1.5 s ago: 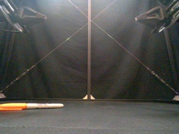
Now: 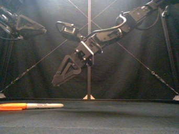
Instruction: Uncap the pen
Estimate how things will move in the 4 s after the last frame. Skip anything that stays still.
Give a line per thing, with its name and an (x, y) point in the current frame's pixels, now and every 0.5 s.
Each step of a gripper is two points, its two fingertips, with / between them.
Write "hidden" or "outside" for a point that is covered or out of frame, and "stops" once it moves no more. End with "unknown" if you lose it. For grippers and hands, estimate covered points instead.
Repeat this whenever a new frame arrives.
white pen with orange cap: (30, 106) (30, 106) (36, 106) (55, 68) (64, 56) (65, 53) (65, 51) (66, 50) (66, 49)
robot's left gripper: (42, 31)/(36, 25) (42, 33)/(36, 27) (42, 33)/(36, 27) (47, 38)/(42, 28) (49, 45)/(45, 35) (50, 51)/(47, 41) (52, 55)/(50, 45) (52, 52)/(51, 49) (49, 52)/(48, 49)
robot's right gripper: (55, 70)/(58, 72) (51, 89)/(55, 89) (59, 93)/(59, 92) (72, 55)/(72, 57) (76, 51)/(77, 52) (76, 49)/(76, 50) (76, 48)/(76, 49) (77, 50)/(77, 51) (85, 49)/(85, 51)

